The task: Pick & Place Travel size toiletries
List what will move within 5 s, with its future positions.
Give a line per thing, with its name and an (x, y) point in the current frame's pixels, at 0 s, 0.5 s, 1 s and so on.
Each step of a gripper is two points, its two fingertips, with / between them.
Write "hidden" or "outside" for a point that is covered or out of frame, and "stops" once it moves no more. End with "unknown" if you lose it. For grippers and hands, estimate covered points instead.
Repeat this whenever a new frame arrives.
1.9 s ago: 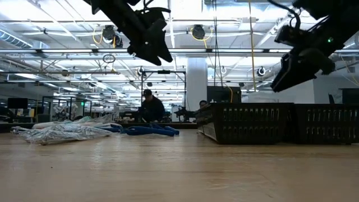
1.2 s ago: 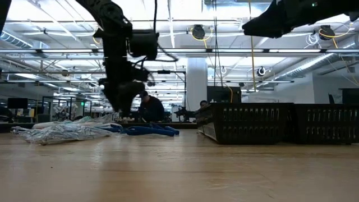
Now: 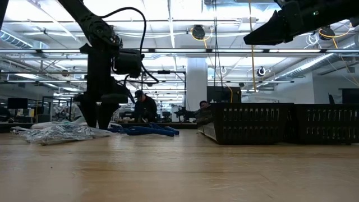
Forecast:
blue disposable razor: (107, 128) (107, 127) (107, 127) (108, 127) (109, 127) (118, 118) (152, 84) (187, 60) (215, 84) (215, 94) hidden
robot's left gripper: (91, 130)/(101, 134) (94, 117)/(104, 121) (95, 121)/(108, 123) (99, 134)/(113, 135) (102, 135)/(107, 136) (111, 128)/(111, 129) (154, 85)/(154, 85) (189, 62)/(190, 61) (215, 92)/(216, 91) (215, 96)/(216, 95) (211, 99)/(220, 90)

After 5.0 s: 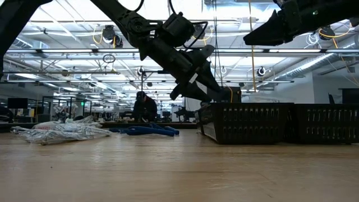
blue disposable razor: (128, 130) (128, 130) (128, 130) (128, 130) (127, 130) (126, 130) (149, 104) (172, 77) (198, 70) (216, 91) hidden
robot's left gripper: (211, 99)/(220, 90) (168, 85)/(175, 81) (126, 118)/(131, 119) (119, 131)/(122, 132) (122, 138)/(124, 138) (123, 139)/(123, 140) (139, 110)/(139, 110) (175, 71)/(175, 70) (202, 67)/(203, 67) (214, 100)/(216, 98) (214, 97)/(217, 94)

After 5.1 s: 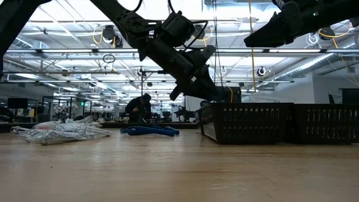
blue disposable razor: (169, 130) (169, 130) (169, 130) (165, 130) (159, 129) (155, 129) (157, 129) (154, 115) (169, 107) (190, 101) (211, 94)
blue disposable razor: (143, 129) (143, 129) (143, 129) (141, 130) (139, 129) (135, 129) (130, 128) stops
robot's left gripper: (213, 98)/(218, 94) (196, 84)/(205, 76) (161, 106)/(174, 103) (159, 130)/(173, 129) (140, 130)/(150, 133) (139, 133)/(152, 134) (143, 133)/(147, 134) (149, 119)/(149, 119) (194, 78)/(194, 77) (196, 80)/(196, 80) (208, 101)/(208, 101)

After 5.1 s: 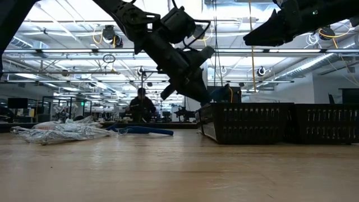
blue disposable razor: (128, 128) (128, 128) (128, 128) (128, 128) (128, 128) (127, 128) (127, 127) (153, 103) (190, 71) hidden hidden
robot's left gripper: (208, 101)/(209, 100) (207, 100)/(212, 97) (175, 87)/(183, 82) (130, 112)/(133, 113) (131, 124)/(130, 126) (124, 136)/(122, 138) (121, 139)/(121, 139) (162, 97)/(163, 96) (210, 72)/(210, 72) (217, 99)/(219, 97) (206, 97)/(215, 88)

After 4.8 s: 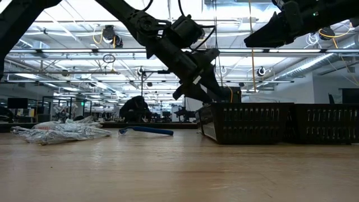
blue disposable razor: (146, 131) (146, 131) (146, 131) (144, 130) (145, 128) (171, 92) (207, 69) (212, 84) (214, 80) (213, 81) hidden
robot's left gripper: (213, 101)/(221, 94) (167, 96)/(168, 90) (135, 129)/(134, 130) (131, 135)/(129, 136) (131, 134)/(131, 134) (178, 81)/(178, 80) (207, 76)/(207, 76) (212, 88)/(213, 86) (208, 91)/(216, 81) (207, 91)/(215, 83) (211, 86)/(218, 75)

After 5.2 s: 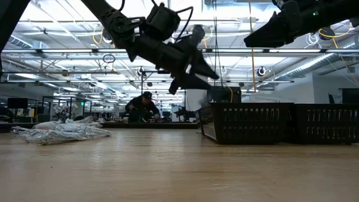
wrapped green and white toothbrush: (76, 122) (76, 122) (76, 122) (76, 122) (75, 123) (74, 124) (112, 94) (168, 49) (184, 36) (187, 39) (187, 39)
robot's left gripper: (212, 85)/(218, 77) (209, 70)/(212, 63) (127, 72)/(132, 70) (72, 107)/(81, 108) (64, 126)/(75, 127) (62, 132)/(69, 133) (95, 105)/(96, 105) (165, 58)/(165, 58) (180, 48)/(180, 48) (182, 52)/(182, 52) (184, 48)/(184, 48)
robot's right gripper: (245, 40)/(246, 44) (244, 34)/(242, 40) (244, 35)/(242, 41) (244, 34)/(242, 40) (244, 34)/(242, 40) (244, 34)/(242, 40) (244, 33)/(242, 39) (221, 38)/(223, 44) (203, 36)/(205, 45) (188, 34)/(190, 43) (189, 32)/(190, 37)

